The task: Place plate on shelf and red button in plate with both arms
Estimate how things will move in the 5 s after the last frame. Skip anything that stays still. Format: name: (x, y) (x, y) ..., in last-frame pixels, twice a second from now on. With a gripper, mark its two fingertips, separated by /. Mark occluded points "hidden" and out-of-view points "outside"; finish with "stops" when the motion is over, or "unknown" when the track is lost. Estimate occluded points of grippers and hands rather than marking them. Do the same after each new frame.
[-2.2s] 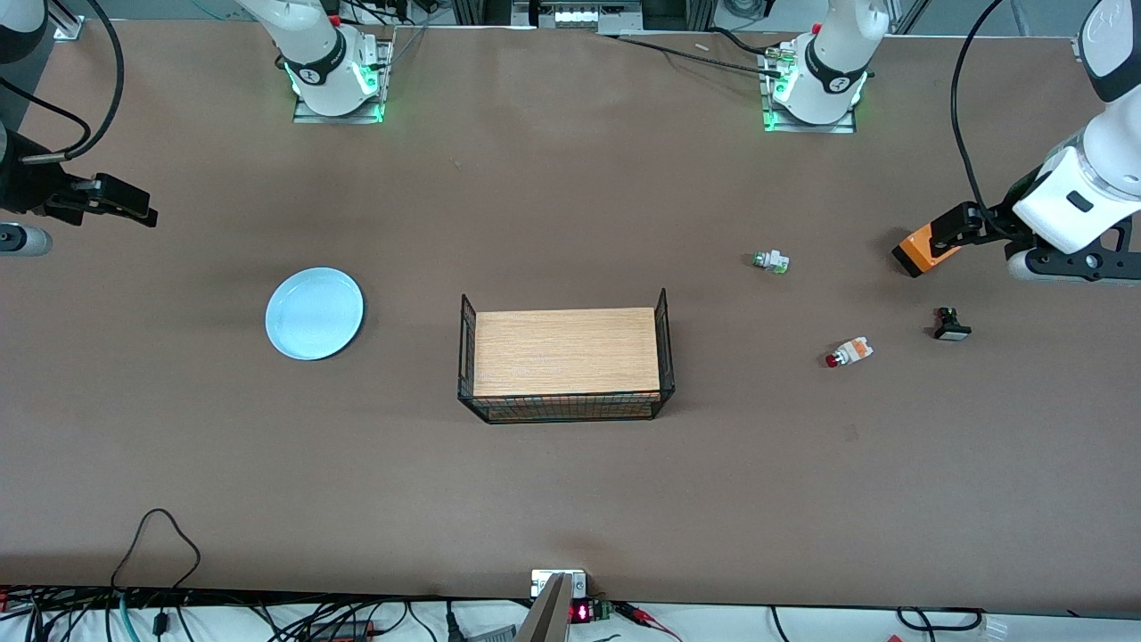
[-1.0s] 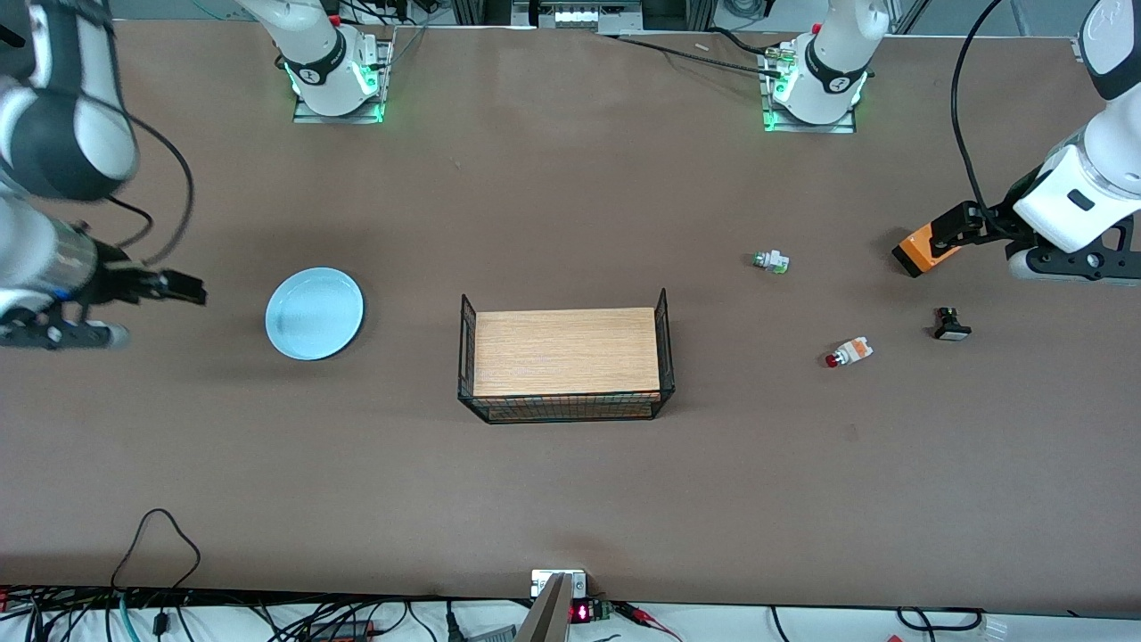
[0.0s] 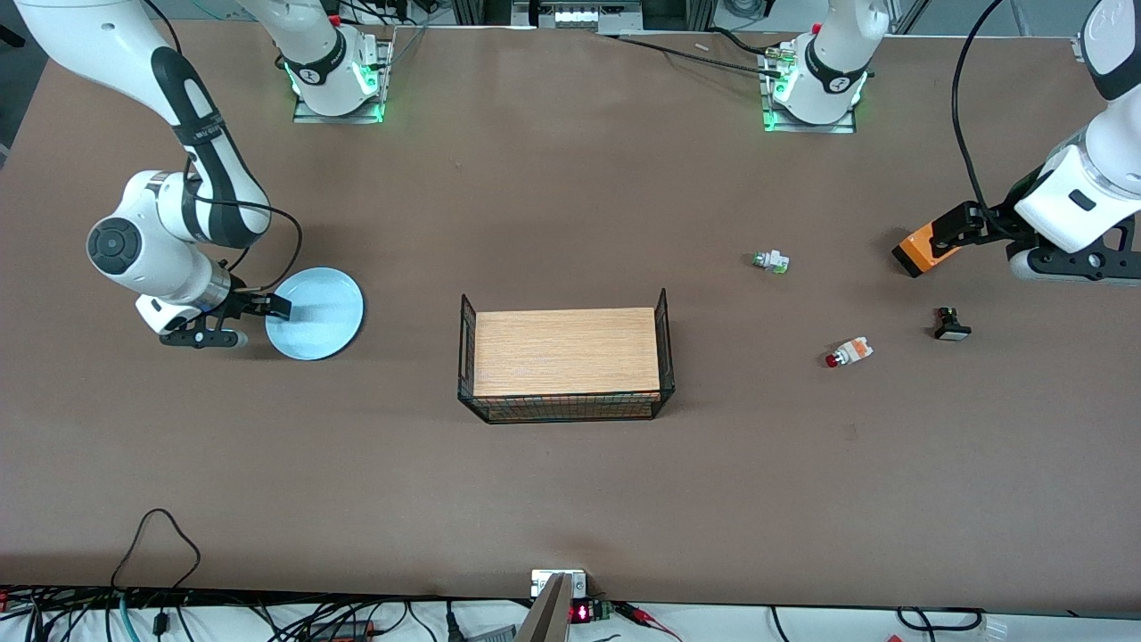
light blue plate: (314, 314) (315, 315) (316, 313) (321, 293) (351, 281) (451, 294) (542, 306) (551, 322) (556, 336) stops
robot's right gripper: (238, 314)/(284, 315) (266, 313)/(281, 314) (263, 312)/(266, 312) (248, 285)/(249, 285) (299, 251)/(300, 252) (442, 241)/(443, 242) (496, 269)/(497, 270) (509, 288)/(510, 289) (515, 303)/(516, 304) (483, 295)/(510, 316) (347, 271)/(406, 288)

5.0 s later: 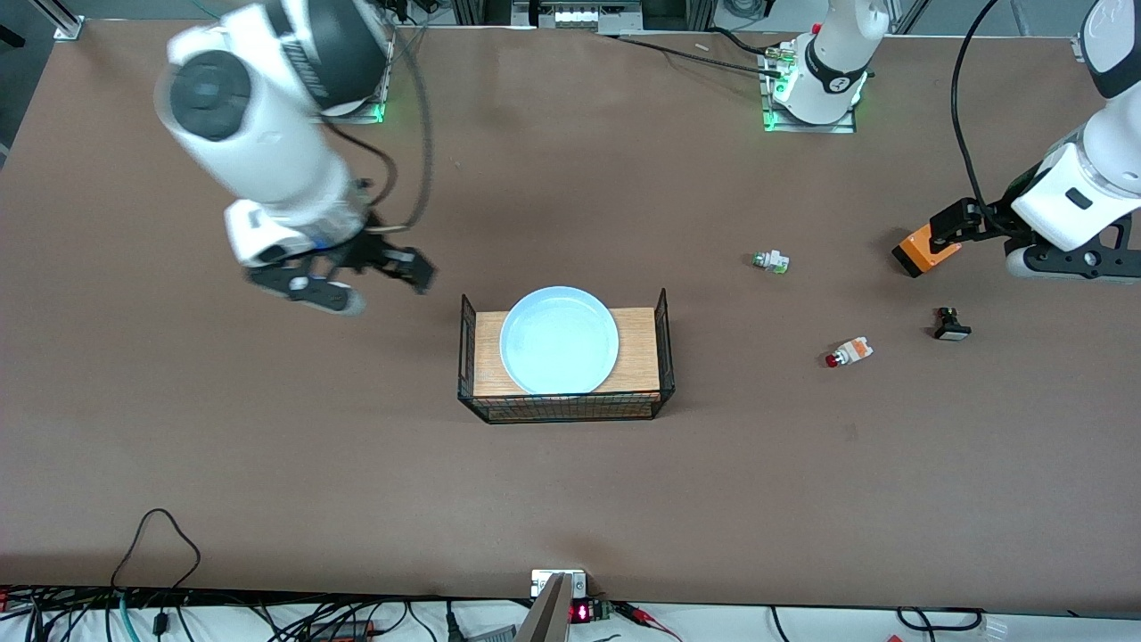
red push button: (849, 351) (849, 351) (849, 351) (848, 351) (845, 349) (816, 330) (660, 303) (573, 322) (563, 332) stops
robot's left gripper: (933, 247)/(1002, 251) (885, 268)/(942, 283) (855, 323)/(891, 361) (831, 327)/(859, 363) (841, 345)/(851, 363) (811, 312)/(828, 332) (630, 285)/(654, 297) (553, 317)/(576, 324) (545, 320)/(592, 335) (663, 275)/(729, 280) (825, 252)/(901, 252)
robot's right gripper: (363, 270)/(420, 288) (191, 288)/(255, 293) (102, 252)/(169, 255) (112, 217)/(178, 218) stops

